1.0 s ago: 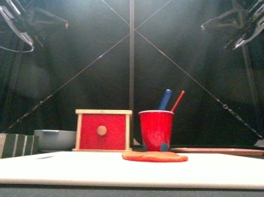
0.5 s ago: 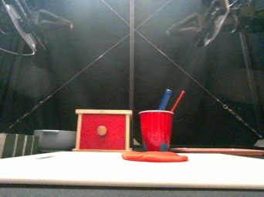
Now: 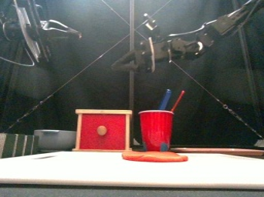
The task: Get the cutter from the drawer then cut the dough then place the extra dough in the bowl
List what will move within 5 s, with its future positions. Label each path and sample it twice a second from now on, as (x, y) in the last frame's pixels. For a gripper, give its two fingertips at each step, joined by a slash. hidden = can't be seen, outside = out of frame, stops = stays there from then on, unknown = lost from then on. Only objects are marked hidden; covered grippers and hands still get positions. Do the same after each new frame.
robot's left gripper: (76, 36)/(76, 36) (82, 56)/(82, 54) (88, 88)/(95, 63) (93, 109)/(104, 87) (86, 129)/(102, 106) (91, 135)/(106, 114) (93, 139)/(108, 119) (91, 139)/(105, 120) (93, 136)/(105, 120) (91, 134)/(102, 120) (89, 132)/(101, 115)
robot's right gripper: (117, 64)/(117, 64) (96, 96)/(96, 96) (97, 105)/(97, 105) (96, 109)/(97, 109) (95, 108)/(95, 108) (94, 108)/(94, 108) (93, 107)/(93, 107) (92, 107)/(92, 107) (90, 106)/(90, 106) (88, 107)/(88, 107) (87, 107)/(88, 107)

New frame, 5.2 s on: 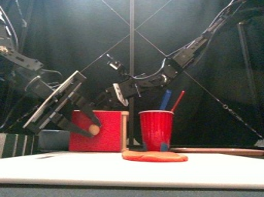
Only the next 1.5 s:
robot's left gripper: (85, 133)/(98, 116) (81, 133)/(95, 116) (79, 133)/(94, 115) (78, 134)/(94, 115)

